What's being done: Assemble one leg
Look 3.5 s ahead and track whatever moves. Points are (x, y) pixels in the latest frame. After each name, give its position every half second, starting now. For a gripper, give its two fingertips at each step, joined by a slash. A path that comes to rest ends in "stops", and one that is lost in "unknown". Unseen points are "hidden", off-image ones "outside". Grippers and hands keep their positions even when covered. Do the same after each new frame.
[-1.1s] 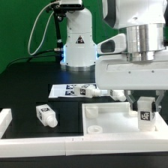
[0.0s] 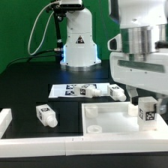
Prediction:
gripper: (140, 104)/(162, 110) (137, 106)/outside (135, 110)/(163, 108) (143, 109)/(157, 109) (147, 108)/(156, 112) (151, 107)/(154, 112) (155, 109)/(154, 114) (153, 101)/(157, 112)

